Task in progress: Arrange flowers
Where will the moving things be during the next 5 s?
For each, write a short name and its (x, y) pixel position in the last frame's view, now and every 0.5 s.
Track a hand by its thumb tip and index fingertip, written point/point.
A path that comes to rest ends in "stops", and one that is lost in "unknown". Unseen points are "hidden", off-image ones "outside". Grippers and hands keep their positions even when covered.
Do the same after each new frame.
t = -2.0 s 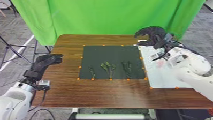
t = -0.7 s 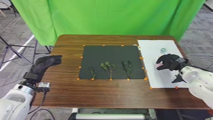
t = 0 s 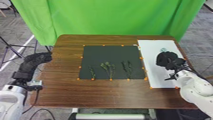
left robot hand: (51, 59)/(52, 53) (31, 55)/(31, 51) (44, 59)/(44, 54) (48, 57)/(47, 51) (50, 55)/(50, 50) (52, 54)/(53, 50) (54, 55)/(54, 51) (55, 55)/(56, 51) (54, 56)/(55, 52) (53, 56)/(53, 52) (52, 57)/(52, 53)
right robot hand: (159, 65)/(157, 63) (137, 59)/(136, 56) (96, 48)/(94, 46) (73, 62)/(70, 59) (76, 68)/(74, 65) (80, 71)/(77, 68) (83, 70)/(81, 67) (87, 70)/(84, 67) (97, 57)/(95, 50) (106, 44)/(106, 33) (132, 39)/(133, 28)

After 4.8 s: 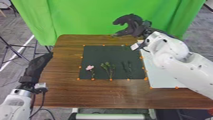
large white flower: hidden (172, 63) (172, 63) (172, 63) (167, 58) (142, 55) (105, 53) (84, 54) (88, 58) (91, 61) (93, 60)
right robot hand: (112, 36)/(113, 23) (161, 43)/(164, 35) (165, 58)/(169, 53) (168, 67)/(171, 62) (165, 60)/(166, 56) (141, 56)/(141, 53) (105, 54)/(104, 50) (84, 54)/(82, 51) (88, 59)/(85, 56) (91, 61)/(88, 59) (93, 61)/(90, 58)

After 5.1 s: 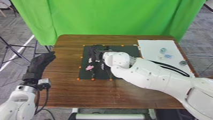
left robot hand: (55, 57)/(55, 52) (55, 57)/(55, 52) (54, 58)/(53, 53) (53, 60)/(52, 55) (53, 61)/(52, 56) (54, 62)/(53, 57) (53, 62)/(53, 57) (53, 61)/(52, 56) (54, 61)/(53, 55) (55, 60)/(54, 54) (56, 59)/(55, 54)
right robot hand: (93, 61)/(91, 58) (92, 57)/(89, 51) (105, 41)/(105, 33) (160, 37)/(165, 31) (176, 58)/(184, 53) (176, 68)/(183, 64) (173, 64)/(176, 61) (146, 51)/(147, 47) (129, 54)/(129, 51) (112, 58)/(111, 55) (102, 61)/(100, 58)

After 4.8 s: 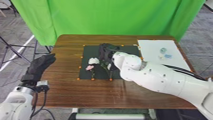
small cream flower: (161, 57) (161, 57) (161, 57) (161, 57) (161, 57) (161, 57) (161, 57) (161, 57) (159, 56) (151, 55) (126, 56)
left robot hand: (56, 59)/(55, 54) (56, 59)/(56, 54) (57, 59)/(57, 54) (57, 60)/(56, 55) (56, 61)/(56, 56) (57, 62)/(57, 57) (57, 62)/(57, 57) (57, 63)/(57, 58) stops
right robot hand: (102, 60)/(100, 58) (102, 61)/(100, 58) (102, 62)/(101, 59) (120, 54)/(121, 48) (137, 46)/(141, 38) (152, 46)/(157, 39) (157, 55)/(163, 51) (158, 59)/(163, 55) (157, 58)/(159, 55) (150, 56)/(152, 53) (126, 57)/(127, 54)

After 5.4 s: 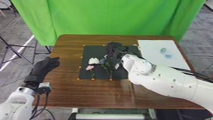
small cream flower: (107, 57) (108, 61) (110, 63) stops
light blue flower: (168, 56) (168, 56) (168, 56) (168, 56) hidden (168, 56) (167, 57) (162, 50) (140, 49) (129, 52) (128, 55)
right robot hand: (108, 57)/(107, 54) (110, 59)/(109, 56) (114, 59)/(112, 55) (130, 53)/(132, 46) (154, 49)/(161, 40) (163, 57)/(169, 51) (165, 60)/(168, 56) (161, 52)/(164, 48) (141, 51)/(140, 47) (131, 54)/(129, 50) (130, 56)/(127, 53)

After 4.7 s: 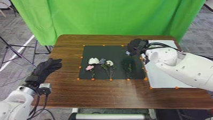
light blue flower: (128, 53) (127, 56) (126, 58) stops
pale teal flower: hidden hidden hidden hidden hidden hidden hidden hidden (152, 49) (148, 53) (141, 58)
right robot hand: (130, 55)/(128, 51) (129, 57)/(127, 54) (128, 59)/(126, 55) (129, 57)/(125, 52) (138, 55)/(138, 50) (150, 54)/(153, 47) (159, 53)/(163, 48) (161, 52)/(164, 48) (154, 49)/(156, 47) (146, 52)/(148, 50) (140, 59)/(141, 56)

